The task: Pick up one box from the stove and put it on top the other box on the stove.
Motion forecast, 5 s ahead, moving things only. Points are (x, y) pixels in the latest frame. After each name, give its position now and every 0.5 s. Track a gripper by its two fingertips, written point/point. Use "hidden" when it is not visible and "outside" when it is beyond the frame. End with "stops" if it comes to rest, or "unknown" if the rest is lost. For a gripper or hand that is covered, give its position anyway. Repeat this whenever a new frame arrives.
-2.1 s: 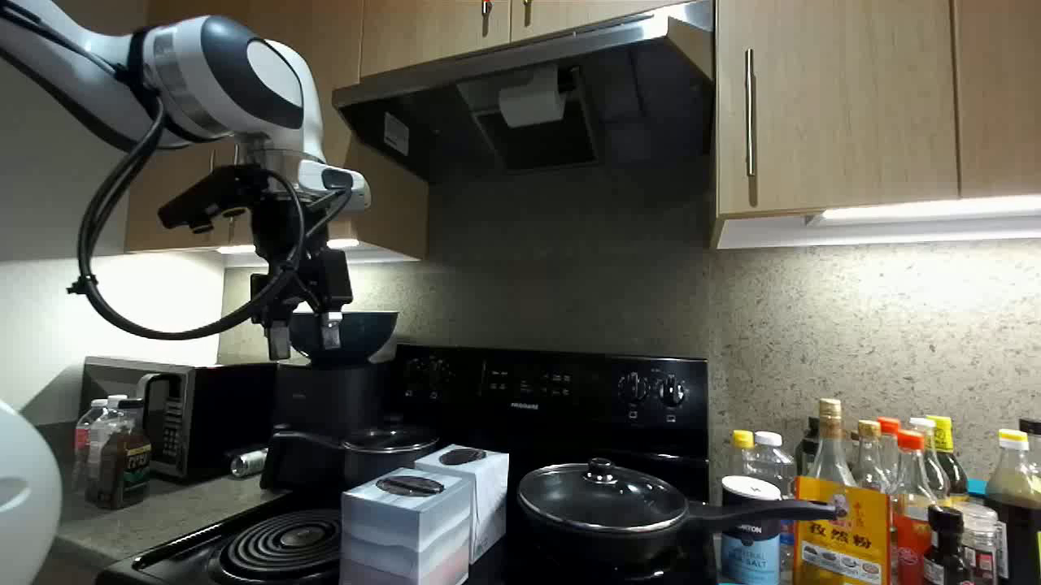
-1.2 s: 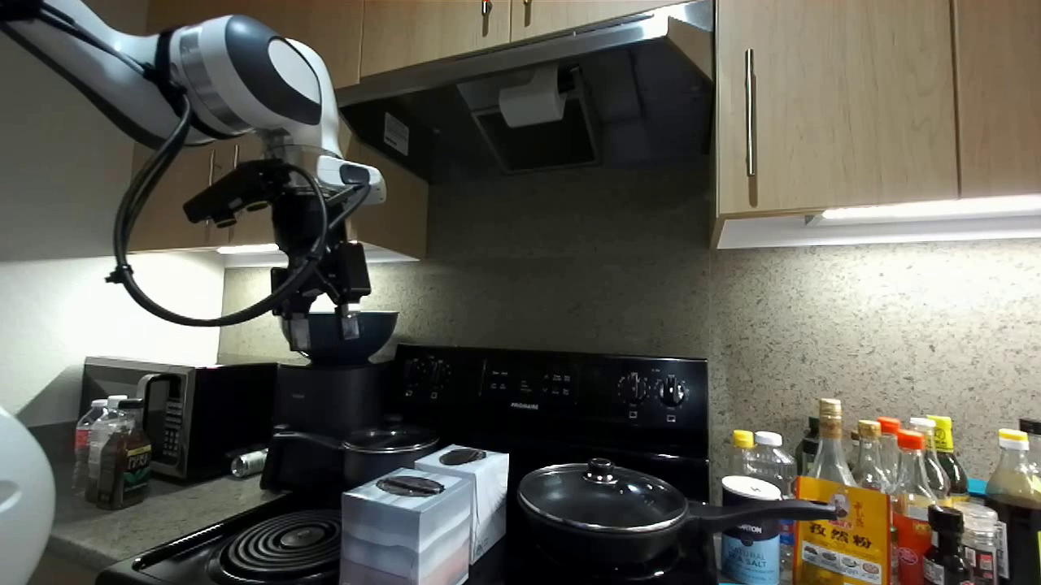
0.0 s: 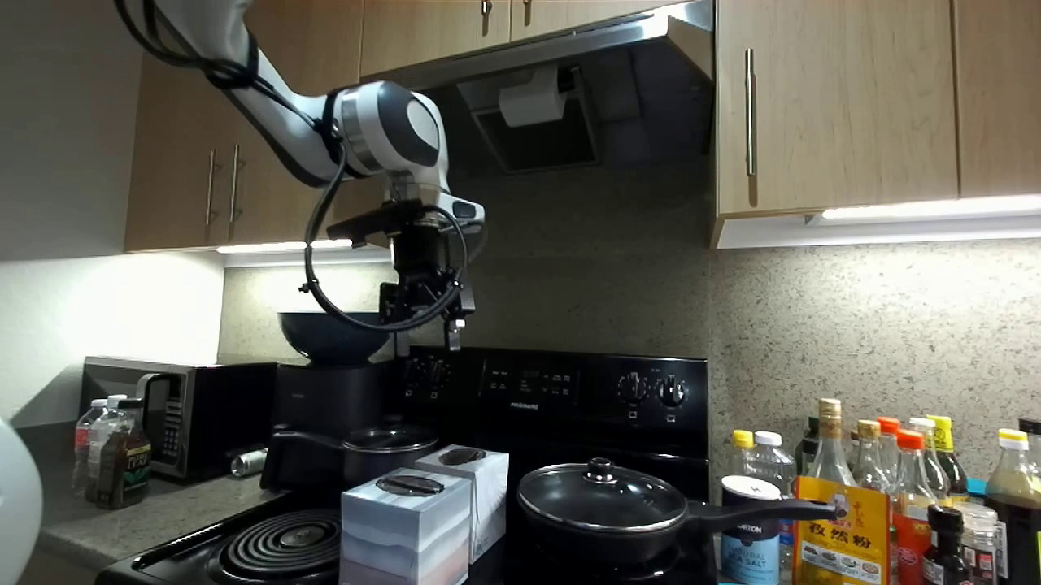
white tissue box: (462, 502) (462, 502) (462, 502) (462, 502) (462, 502) (462, 502) (462, 502) (467, 503) (473, 494) (475, 476) (481, 434)
gripper: (452, 353)/(405, 357) (475, 375)/(427, 379) (483, 379)/(438, 380) (485, 405)/(442, 407) (483, 411)/(440, 412) (473, 431)/(427, 429) (462, 447)/(416, 445) (466, 459)/(433, 456) (452, 459)/(441, 458) (452, 452)/(448, 452) (462, 395)/(458, 395)

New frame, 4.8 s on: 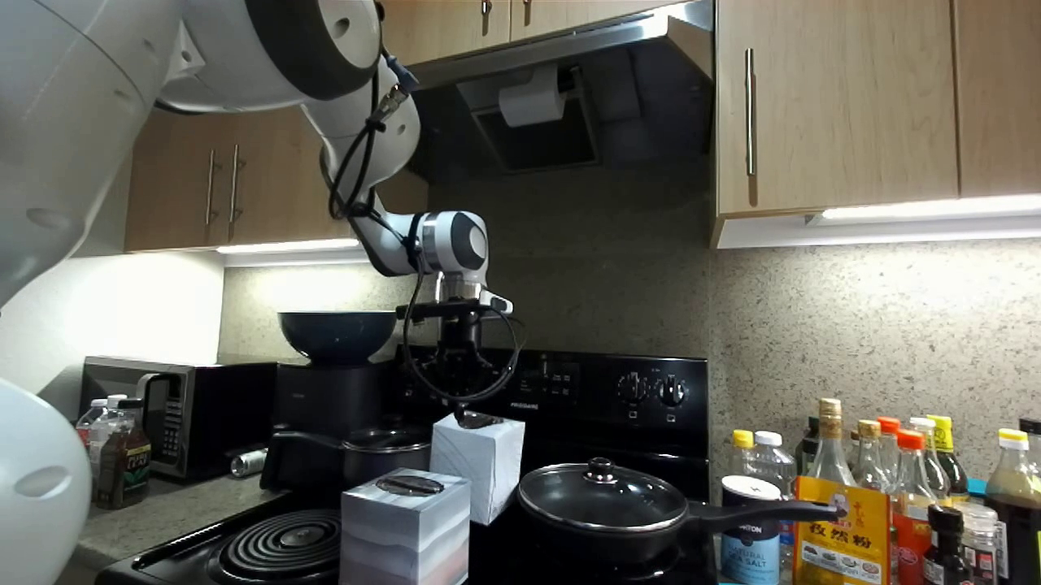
white tissue box: (477, 465) (485, 392) (444, 370) (423, 373) (398, 396) (397, 417) (413, 430) (424, 439) (415, 434) (405, 428) (403, 426)
gripper: (458, 422)/(454, 422) (459, 357)/(455, 358) (415, 335)/(411, 336) (390, 334)/(385, 335) (375, 354)/(371, 355) (356, 364)/(351, 364) (359, 360)/(355, 361) (408, 391)/(404, 391) (408, 384)/(403, 384) (379, 376)/(374, 376) (377, 377)/(373, 378)

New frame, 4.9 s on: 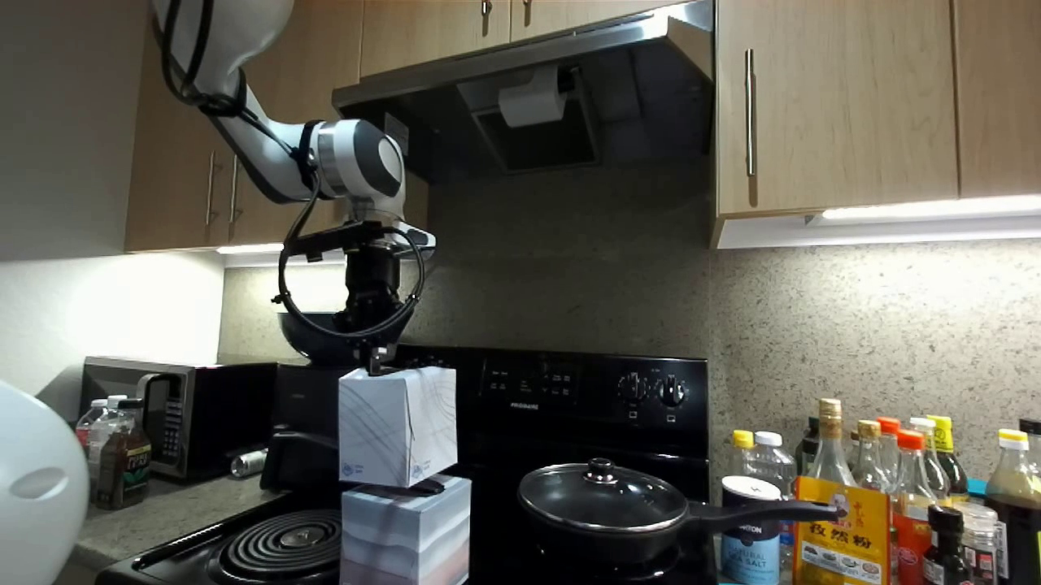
gripper: (373, 377)/(369, 377) (391, 384)/(387, 385) (393, 386)/(389, 387) (388, 383)/(383, 383) (381, 383)/(377, 383) (383, 367)/(380, 368) (377, 356)/(373, 357) (365, 378)/(361, 378) (365, 385)/(360, 385) (377, 382)/(352, 382) (399, 355)/(353, 360)

